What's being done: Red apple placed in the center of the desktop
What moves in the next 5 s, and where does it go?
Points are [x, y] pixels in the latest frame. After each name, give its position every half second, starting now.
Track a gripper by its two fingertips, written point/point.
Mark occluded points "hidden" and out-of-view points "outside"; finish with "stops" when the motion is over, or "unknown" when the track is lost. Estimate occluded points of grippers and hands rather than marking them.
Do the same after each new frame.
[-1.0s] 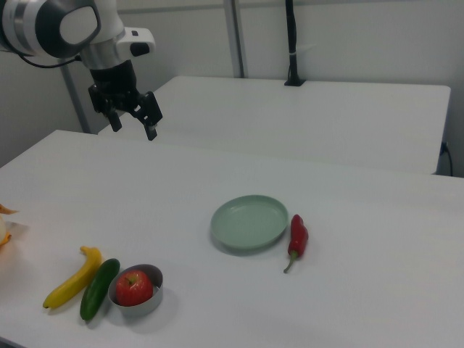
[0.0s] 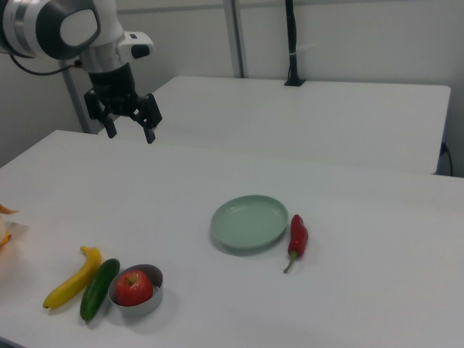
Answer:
red apple: [134, 289] [134, 289] [134, 289] [134, 289] [134, 289] [135, 288] [135, 285] [122, 252] [118, 203] [129, 188] [152, 196]
gripper: [150, 141]/[115, 137] [140, 177]/[97, 176] [123, 222]/[78, 218] [134, 258]/[91, 258] [152, 273]/[111, 278] [151, 286]/[118, 293] [149, 283]/[120, 290] [137, 251]/[107, 257] [119, 196]/[86, 197] [146, 174]/[118, 173] [180, 185]/[157, 182]

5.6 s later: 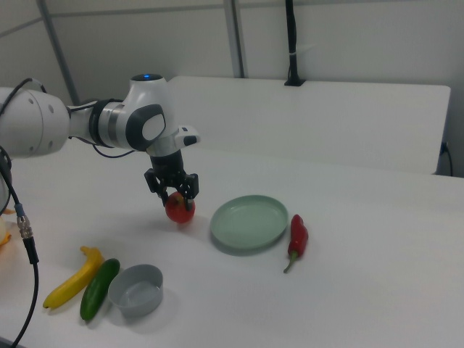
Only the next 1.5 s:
gripper: [187, 209]/[166, 206] [190, 207]/[162, 203] [181, 177]/[151, 173] [142, 139]/[113, 131]

